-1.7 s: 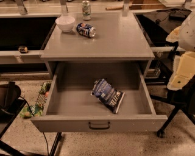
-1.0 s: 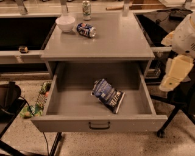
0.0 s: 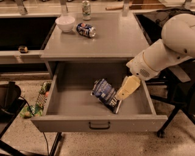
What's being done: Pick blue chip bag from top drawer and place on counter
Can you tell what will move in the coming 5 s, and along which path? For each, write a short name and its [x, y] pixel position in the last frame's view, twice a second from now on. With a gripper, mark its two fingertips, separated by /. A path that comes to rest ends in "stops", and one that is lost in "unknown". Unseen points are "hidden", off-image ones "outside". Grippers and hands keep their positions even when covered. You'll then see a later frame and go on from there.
blue chip bag: [108, 95] [108, 95] [108, 95] [108, 95] [107, 95] [107, 95] [107, 96] [108, 96] [109, 91] [120, 83] [126, 80]
robot gripper: [118, 98]/[118, 93] [114, 99]/[115, 93] [110, 102]/[111, 95] [105, 106]/[108, 96] [102, 107]/[107, 94] [99, 108]/[106, 92] [100, 105]/[105, 94] [103, 100]/[105, 95] [106, 95]/[108, 90] [118, 88]/[120, 83] [123, 84]/[126, 80]

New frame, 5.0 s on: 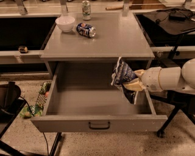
blue chip bag: [126, 80] [130, 67] [134, 55] [137, 44] [137, 36] [138, 28] [135, 22] [130, 17] [126, 17] [123, 17] [119, 23]
robot gripper: [123, 84]/[126, 80] [127, 72]/[129, 67] [131, 59]/[133, 54] [134, 49]/[135, 43] [134, 41]/[136, 36] [135, 33]/[136, 28] [131, 26]/[133, 22] [126, 21]/[128, 18] [123, 21]/[125, 17] [120, 21]/[121, 17] [119, 23]/[123, 14]

